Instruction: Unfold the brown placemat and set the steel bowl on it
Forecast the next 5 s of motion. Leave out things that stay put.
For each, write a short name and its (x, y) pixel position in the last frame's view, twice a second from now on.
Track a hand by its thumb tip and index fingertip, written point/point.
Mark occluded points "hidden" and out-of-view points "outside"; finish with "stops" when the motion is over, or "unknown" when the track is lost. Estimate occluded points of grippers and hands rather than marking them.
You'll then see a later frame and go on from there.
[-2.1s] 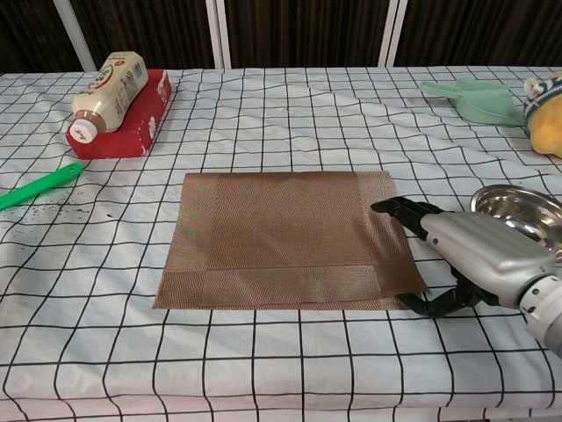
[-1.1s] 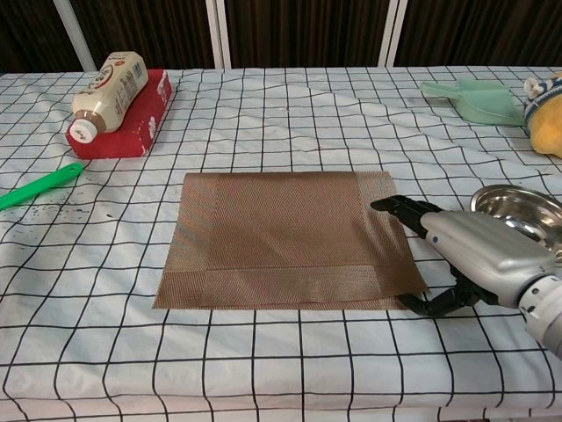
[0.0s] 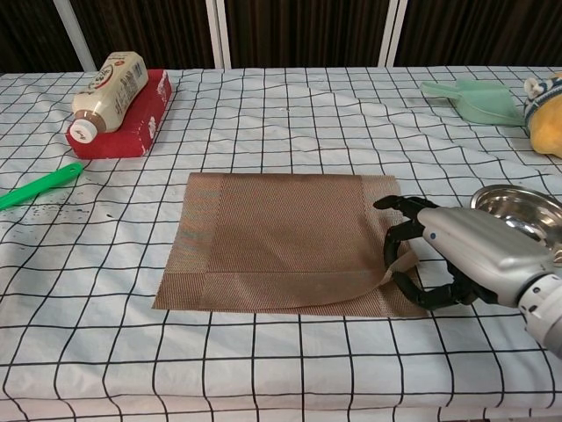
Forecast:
brown placemat: (289, 244) (293, 241) (301, 215) (300, 181) (300, 198) (300, 204) stops
left robot hand: outside outside outside outside outside outside outside outside outside (112, 289)/(184, 213) (150, 303)/(218, 234)
right robot hand: (394, 274)/(389, 266) (390, 209)/(385, 199) (383, 120)/(381, 109) (370, 52)/(374, 40) (357, 65)/(361, 19) (391, 86)/(402, 7) outside outside outside outside outside

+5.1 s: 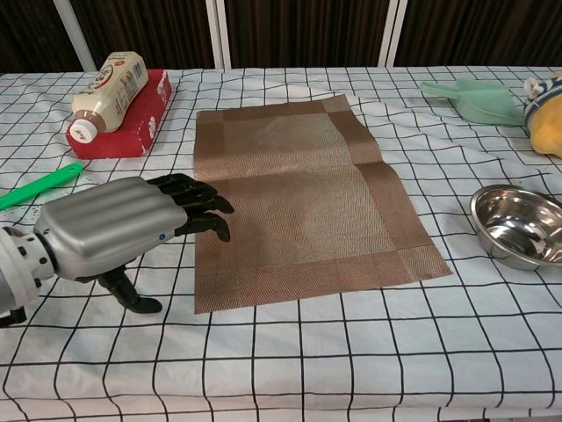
brown placemat: (300, 204) (300, 204) (300, 204) (300, 203) (301, 201) (301, 201) (301, 200) (307, 201) (314, 207) (313, 228) (286, 237)
left robot hand: (159, 307)/(227, 239) (182, 315)/(246, 249) (197, 312)/(251, 256) (204, 299)/(249, 255) (209, 286)/(244, 253) (212, 283)/(231, 263) (215, 277)/(220, 264) (238, 275)/(243, 262) (263, 279)/(269, 268) (252, 304)/(260, 290) (165, 264)/(171, 253)

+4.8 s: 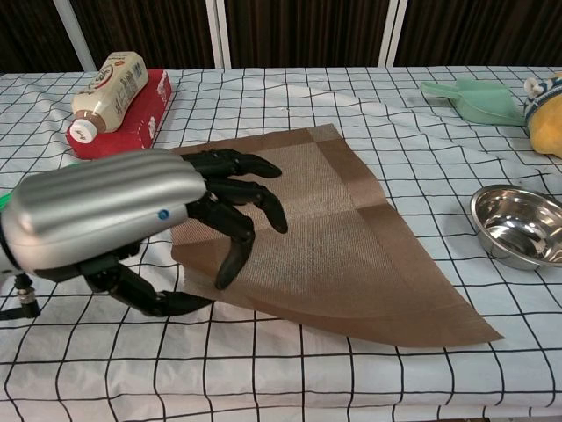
brown placemat: (306, 238) (256, 234) (198, 223) (184, 217) (179, 212) (176, 218) (180, 226) stops
left robot hand: (212, 301)/(220, 287) (96, 209)/(96, 201) (32, 162)/(35, 154) (37, 141)/(41, 133) (37, 130)/(44, 115) (26, 136)/(38, 110) outside outside outside outside outside
right robot hand: outside outside outside outside outside outside outside outside (475, 128)/(428, 58) (429, 141)/(380, 83) (398, 158)/(344, 113)

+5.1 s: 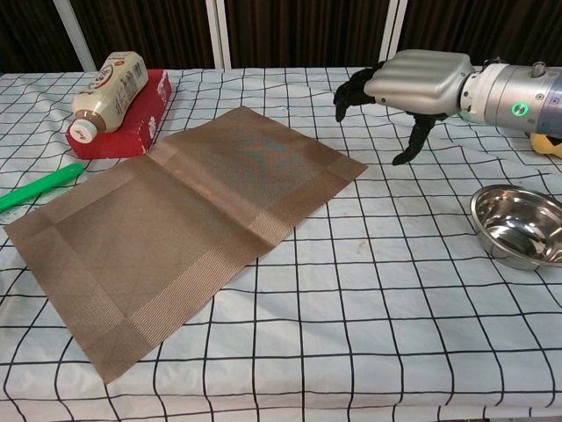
brown placemat: (180, 226) (180, 226) (180, 226) (180, 226) (180, 226) (180, 226) (180, 225) (181, 225) (183, 225) (207, 222) (237, 224)
right robot hand: (394, 163)/(339, 120) (376, 165)/(328, 122) (367, 176)/(320, 134) (366, 180)/(321, 142) (361, 181)/(319, 143) (352, 178)/(313, 142) (344, 168)/(317, 146) (347, 160)/(342, 154) (346, 156)/(342, 151) (373, 149)/(370, 143) (411, 155)/(408, 147)

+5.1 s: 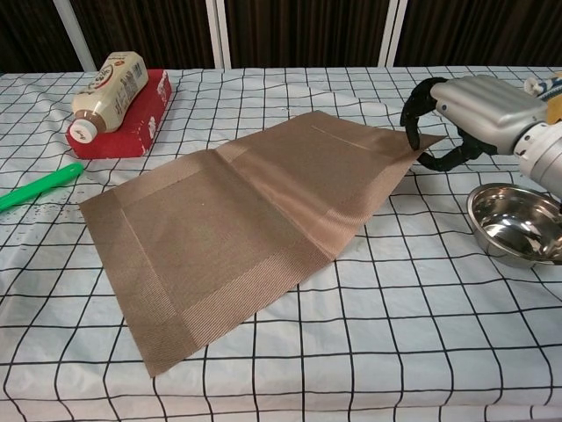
brown placemat: (242, 224) (258, 232) (255, 241) (249, 246) (247, 250) (246, 253) stops
right robot hand: (419, 156)/(415, 148) (441, 188)/(438, 179) (446, 224)/(443, 214) (437, 262)/(435, 253) (426, 292)/(424, 281) (420, 309)/(418, 298) (431, 320)/(400, 267) (467, 305)/(425, 219) (500, 287)/(462, 203) (515, 276)/(492, 226) (515, 264)/(503, 229)

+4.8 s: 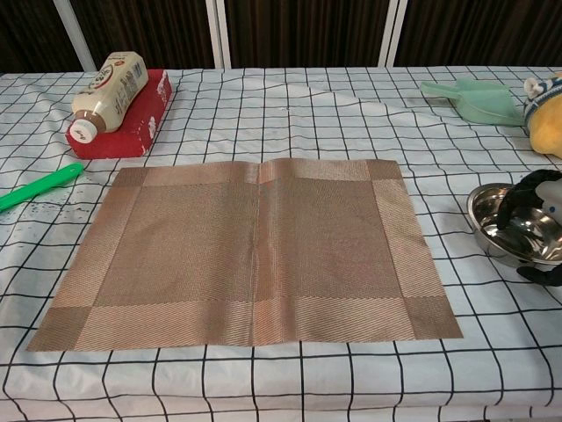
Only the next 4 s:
steel bowl: (522, 225) (504, 218) (465, 195) (394, 178) (318, 190) (278, 205) (279, 216) stops
right robot hand: (518, 270)/(501, 228) (511, 255)/(505, 232) (479, 223)/(479, 207) (412, 205)/(411, 186) (337, 216)/(335, 197) (301, 235)/(296, 209) (336, 260)/(306, 180) (478, 229)/(444, 134) outside

